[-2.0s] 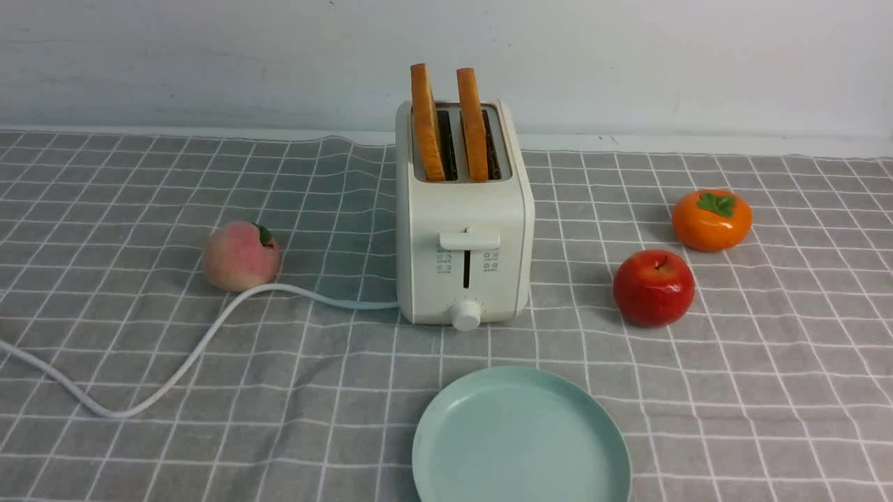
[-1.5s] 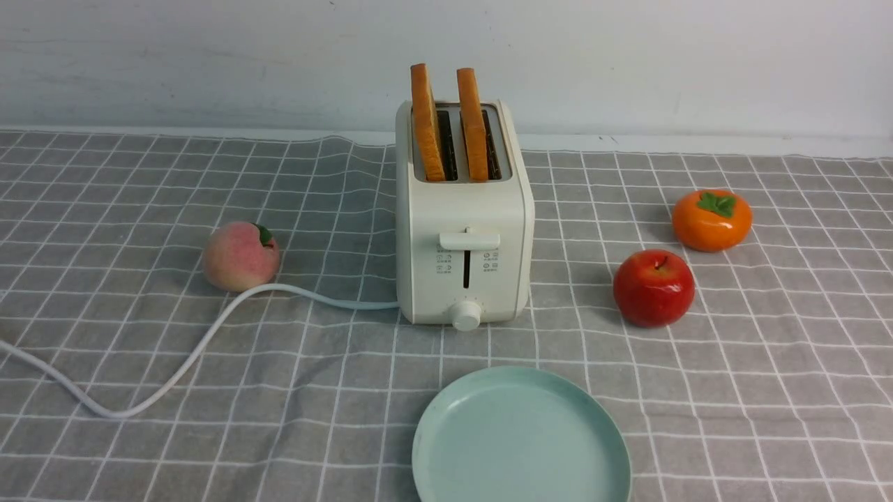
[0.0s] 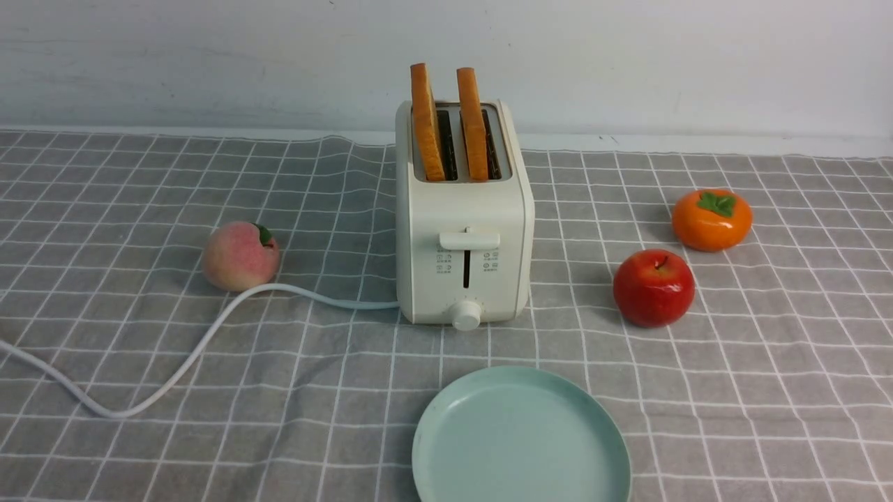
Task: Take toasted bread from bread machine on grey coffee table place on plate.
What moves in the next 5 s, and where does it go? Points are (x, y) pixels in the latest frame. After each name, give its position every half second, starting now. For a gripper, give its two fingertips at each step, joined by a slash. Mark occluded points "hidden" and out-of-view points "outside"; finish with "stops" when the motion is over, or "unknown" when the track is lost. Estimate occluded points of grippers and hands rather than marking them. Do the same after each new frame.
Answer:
toasted bread slice: (474, 131) (474, 131) (474, 131) (474, 131) (474, 131) (474, 131) (474, 129) (476, 144) (485, 271) (494, 398) (513, 431)
robot's left gripper: outside outside outside/(22, 135) (141, 237)/(178, 235) (205, 290)/(242, 299) (86, 249)/(128, 257) (92, 255)/(134, 263) (93, 255)/(135, 263) (97, 256)/(139, 264) (155, 277)/(195, 283) (177, 289)/(216, 294)
robot's right gripper: outside outside outside (772, 321)/(805, 323) (545, 162)/(587, 162) (461, 87)/(504, 89) (452, 116)/(491, 117) (482, 50)/(493, 50) (690, 13)/(705, 6) (519, 348)/(530, 347) (495, 368)/(516, 373)

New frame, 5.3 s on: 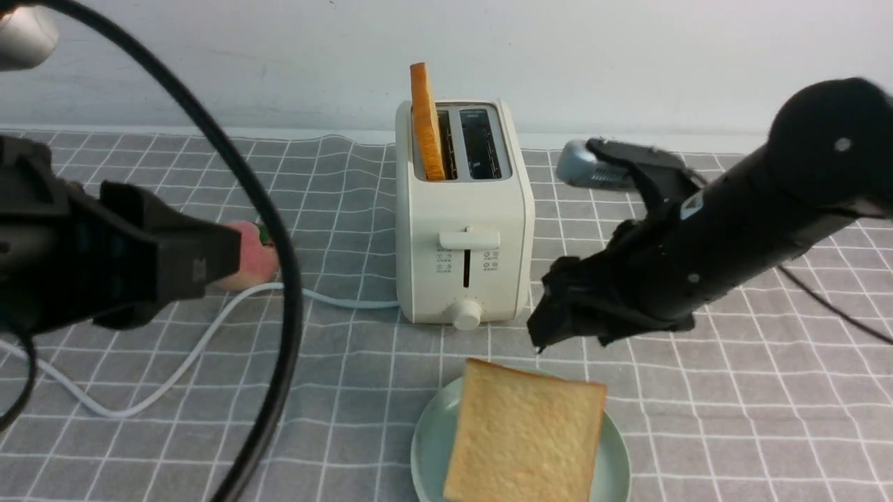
toasted bread slice: (428, 128) (428, 128) (428, 128) (428, 128) (428, 128) (392, 117) (302, 88) (425, 280) (541, 425) (548, 431) (543, 425)
robot's left gripper: (197, 250)/(235, 254) (289, 156)/(336, 157) (324, 66)/(384, 62) (340, 78)/(394, 79) (397, 119)/(442, 117) (409, 111)/(425, 111) outside (419, 244)/(432, 246) (537, 379)/(546, 381) (538, 385)/(547, 388) (527, 374)/(539, 378)
robot's right gripper: (532, 335)/(589, 330) (685, 295)/(747, 277) (858, 311)/outside (872, 430)/outside (869, 419)/outside (866, 399)/outside (879, 389)/outside (884, 383)/outside (883, 410)/outside (869, 449)/(890, 436) (868, 438)/(889, 425)

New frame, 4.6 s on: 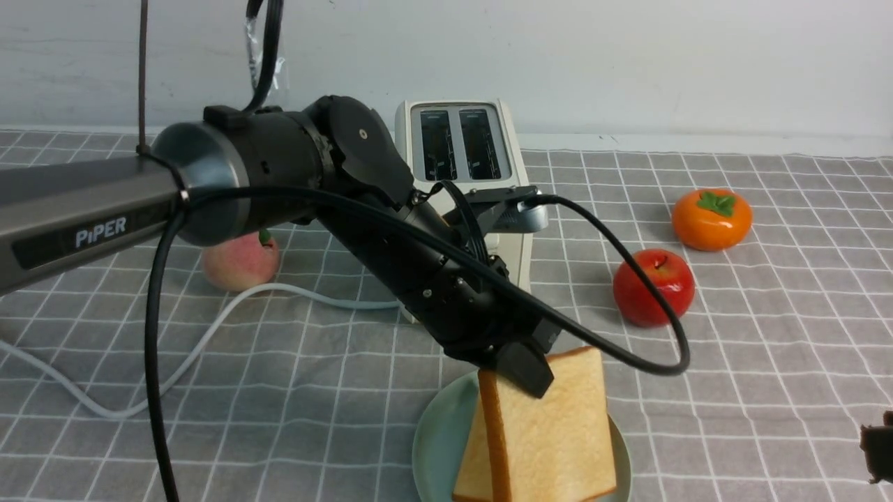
toasted bread slice: (548, 431) (541, 424) (505, 445) stops
robot's left gripper: (536, 385)/(545, 388) (522, 374)/(540, 379) (408, 346)/(475, 366) (323, 232)/(352, 234) (61, 282)/(61, 282) outside (3, 462)/(3, 462) (56, 346)/(56, 346) outside outside outside
robot's right gripper: (870, 451)/(890, 438) (867, 439)/(888, 426) (864, 431)/(885, 419) outside outside (792, 484)/(792, 484) (790, 472)/(790, 472) stops

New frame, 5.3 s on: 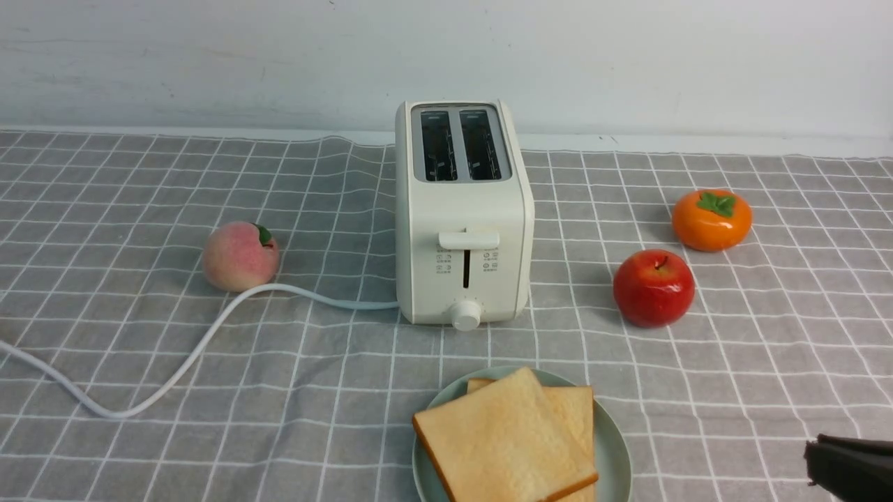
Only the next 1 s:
robot's right gripper: (804, 466)/(812, 461) outside outside

